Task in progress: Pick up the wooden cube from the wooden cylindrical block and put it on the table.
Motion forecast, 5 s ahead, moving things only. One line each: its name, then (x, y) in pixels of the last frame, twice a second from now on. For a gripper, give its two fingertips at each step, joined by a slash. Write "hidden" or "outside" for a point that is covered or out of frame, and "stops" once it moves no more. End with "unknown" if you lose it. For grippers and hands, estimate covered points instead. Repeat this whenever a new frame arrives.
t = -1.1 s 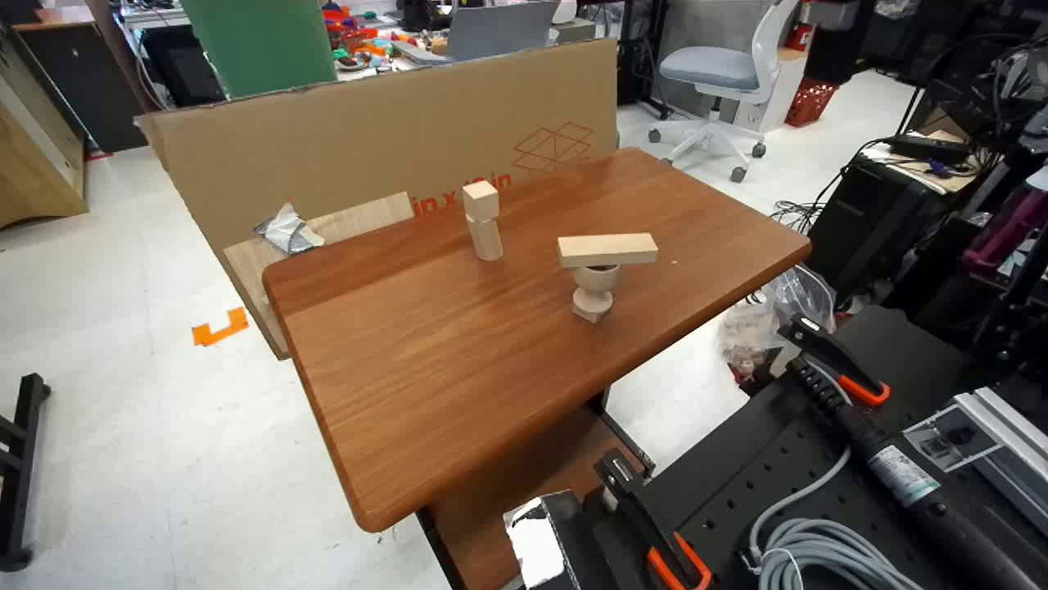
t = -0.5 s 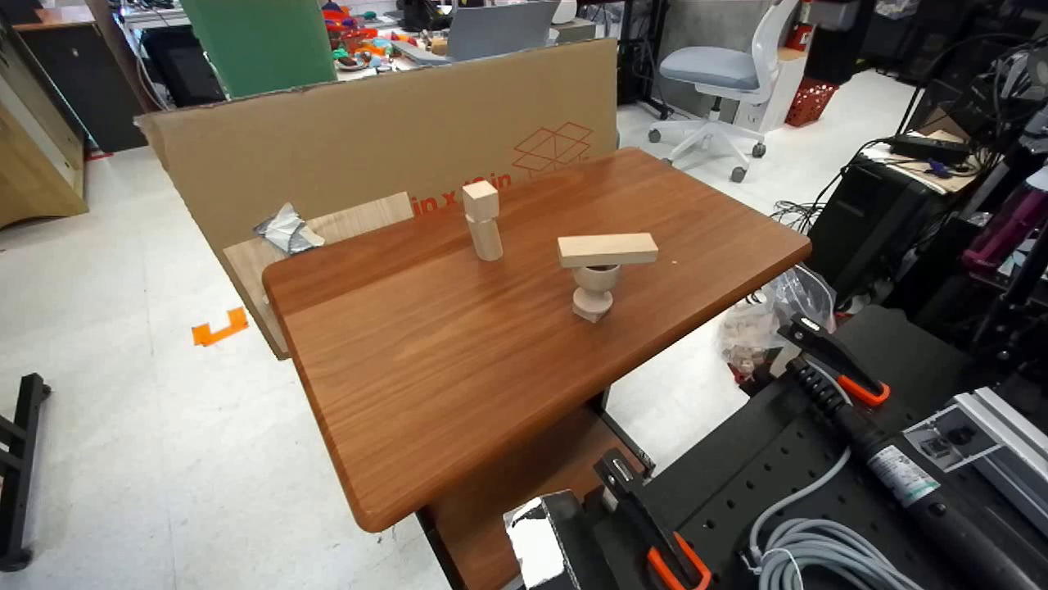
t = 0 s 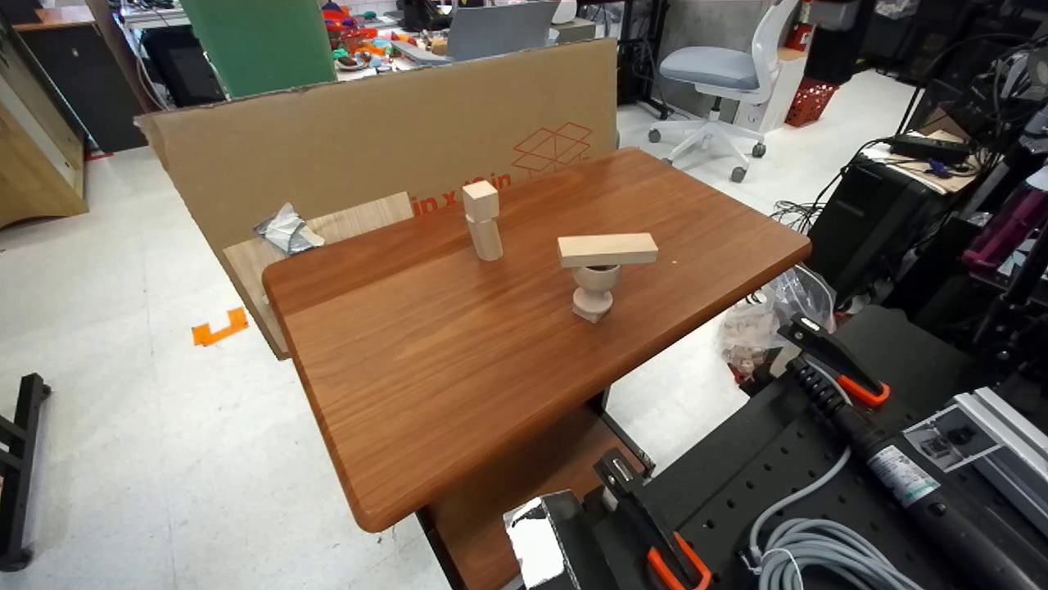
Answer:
small wooden cube: (480, 200) (480, 200) (480, 200) (480, 200) (480, 200) (480, 200) (478, 201) (474, 203) (483, 192) (529, 159) (575, 157)
gripper: (937, 21)/(836, 75) (918, 38)/(815, 89) (742, 71)/(646, 95) (593, 113)/(516, 138) (521, 146)/(452, 169) (502, 175)/(436, 199) (508, 192)/(448, 215) (487, 203)/(461, 213) (492, 191)/(468, 200) (543, 159)/(519, 166) (588, 159)/(567, 165)

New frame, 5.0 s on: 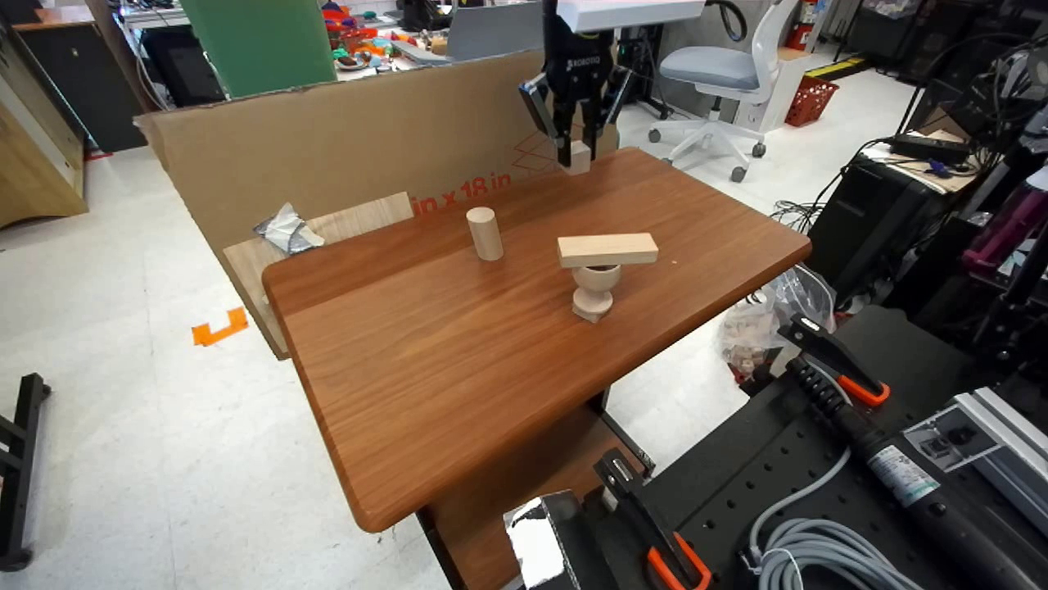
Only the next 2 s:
small wooden cube: (575, 157) (561, 193) stops
gripper: (588, 159)/(567, 165) (574, 198)/(554, 203) (563, 183)/(523, 192) (561, 114)/(495, 124) (615, 99)/(541, 111)

